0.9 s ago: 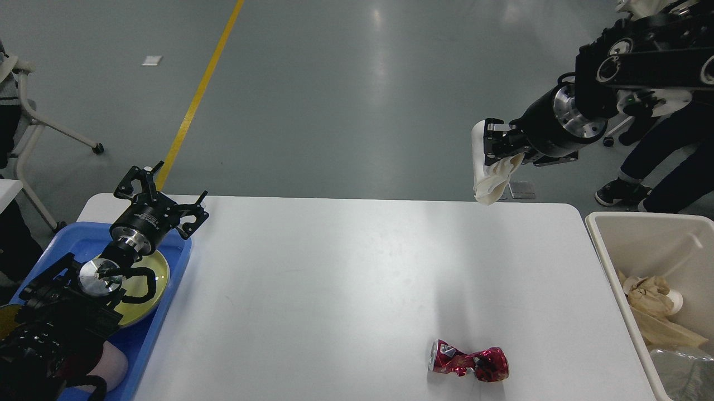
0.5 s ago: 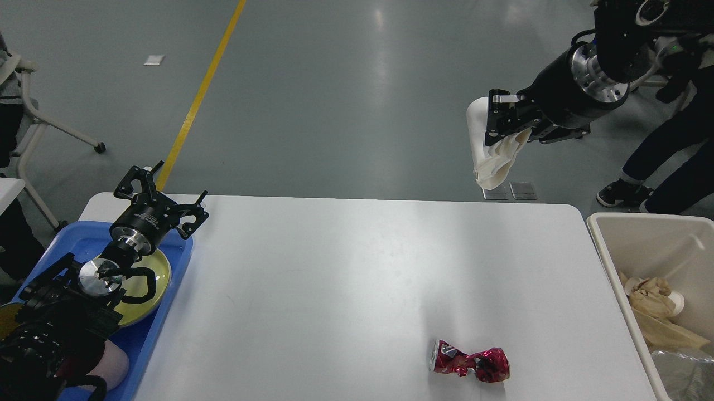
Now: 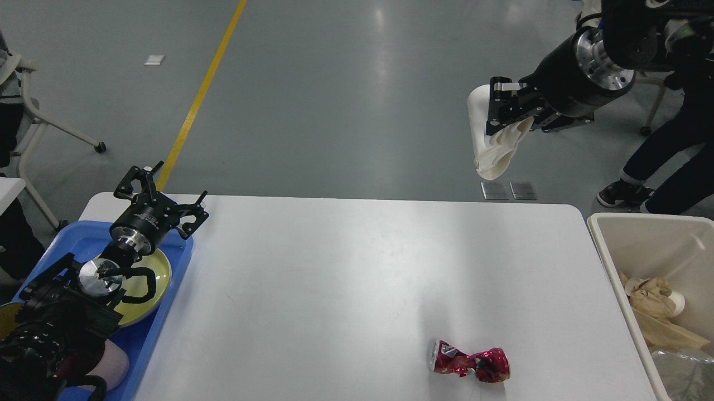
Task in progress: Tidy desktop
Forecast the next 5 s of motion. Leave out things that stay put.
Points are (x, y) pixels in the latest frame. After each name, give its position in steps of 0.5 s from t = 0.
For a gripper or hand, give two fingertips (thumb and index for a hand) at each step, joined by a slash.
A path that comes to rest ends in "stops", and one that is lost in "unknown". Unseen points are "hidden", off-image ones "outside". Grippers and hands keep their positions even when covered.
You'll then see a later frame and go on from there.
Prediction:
crumpled white paper cup: (494, 135) (498, 157) (606, 218) (694, 253) (700, 271) hidden hidden hidden hidden hidden hidden
robot's right gripper: (494, 131)/(494, 131) (500, 155)/(500, 155) (614, 229)/(614, 229) (710, 271)/(710, 271) (673, 277)/outside (647, 239)/(697, 260) (501, 218)/(548, 235) (478, 321)/(526, 356) (446, 329)/(471, 375) (449, 339)/(469, 380) (461, 353)/(461, 353)

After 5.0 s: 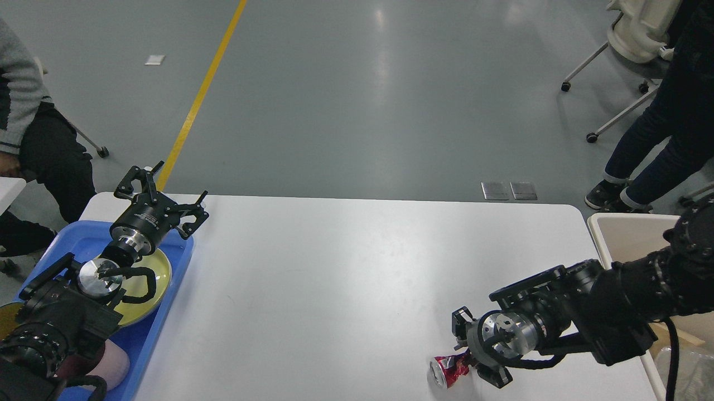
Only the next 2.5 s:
crushed red can: (462, 365) (444, 288) (495, 263) (580, 275) (613, 305) (646, 334)
hand on the left: (20, 170)/(13, 177) (18, 169)/(11, 176) (16, 168)/(10, 176) (22, 165)/(16, 172) (32, 156)/(25, 165) (42, 147)/(34, 157)
robot's right gripper: (461, 352)/(461, 352) (449, 279)/(449, 279) (472, 257)/(472, 257) (674, 243)/(674, 243) (695, 254)/outside (675, 209)/outside

